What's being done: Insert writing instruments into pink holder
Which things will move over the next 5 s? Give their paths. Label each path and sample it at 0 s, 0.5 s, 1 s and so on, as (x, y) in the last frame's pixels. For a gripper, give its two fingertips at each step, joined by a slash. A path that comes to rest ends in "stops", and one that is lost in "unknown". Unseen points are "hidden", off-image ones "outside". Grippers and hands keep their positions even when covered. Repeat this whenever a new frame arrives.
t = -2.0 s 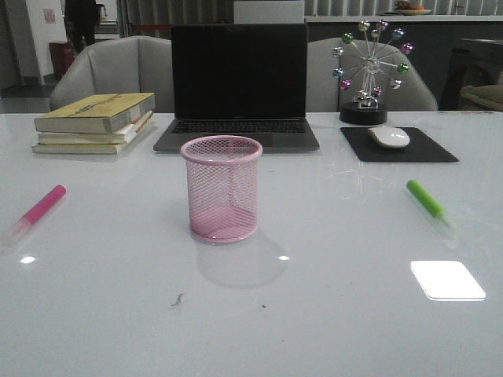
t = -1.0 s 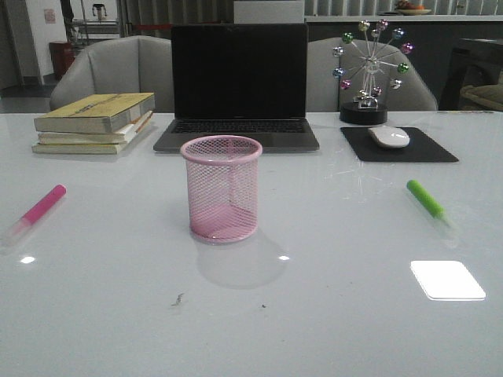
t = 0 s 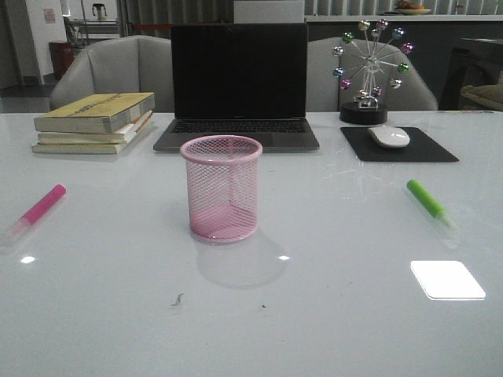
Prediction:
robot's right gripper: outside outside outside outside outside outside (459, 100)/outside (430, 187)/(481, 185) (419, 199)/(466, 197) (418, 206)/(461, 204) (420, 212)/(448, 211)

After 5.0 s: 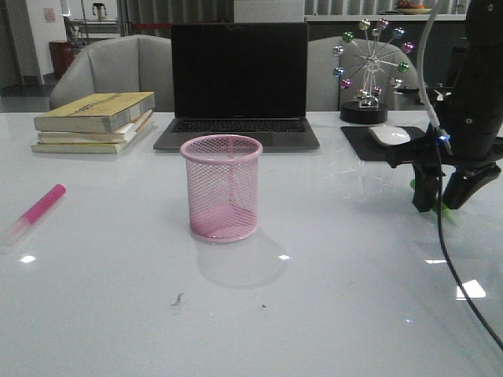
green highlighter pen: (435, 204) (416, 150) (327, 36) (232, 41) (210, 115) (214, 147) (220, 166) (222, 174) stops
robot's left gripper: outside outside outside outside outside outside outside outside outside outside outside/(5, 88)
robot's right gripper: (420, 212)/(447, 211) (414, 196)/(435, 196) outside (202, 22)/(224, 22) (197, 125)/(217, 121) (194, 114)/(215, 111) (192, 52)/(235, 45) outside outside outside outside

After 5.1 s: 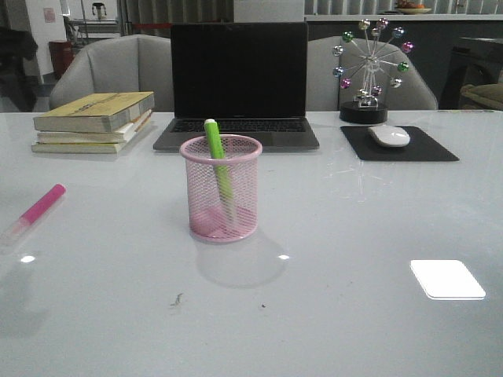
pink highlighter pen: (34, 214) (34, 214) (34, 214) (33, 214) (32, 214) (44, 180) (128, 38) (225, 13) (222, 47) (214, 68) (214, 99)
robot's left gripper: outside/(29, 104) (23, 165)/(59, 167) (29, 201)/(61, 203) (31, 211)/(63, 213) (39, 215)/(54, 216) (57, 185)/(72, 186) outside outside (233, 10)/(250, 6) (213, 55)/(230, 51) (214, 59)/(231, 55)

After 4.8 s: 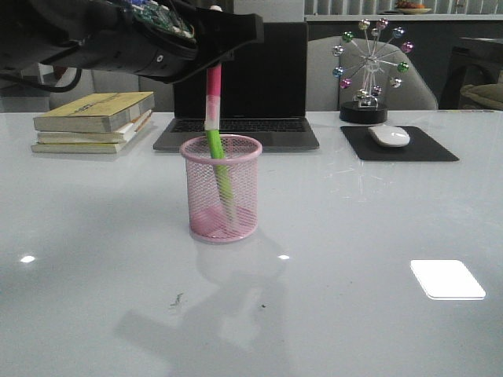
green highlighter pen: (222, 174) (236, 171) (232, 172) stops
pink highlighter pen: (214, 69) (216, 152) (217, 172) stops
robot's left gripper: (214, 56)/(230, 52) (210, 65)/(238, 58) (181, 16)/(211, 12) outside outside outside outside stops

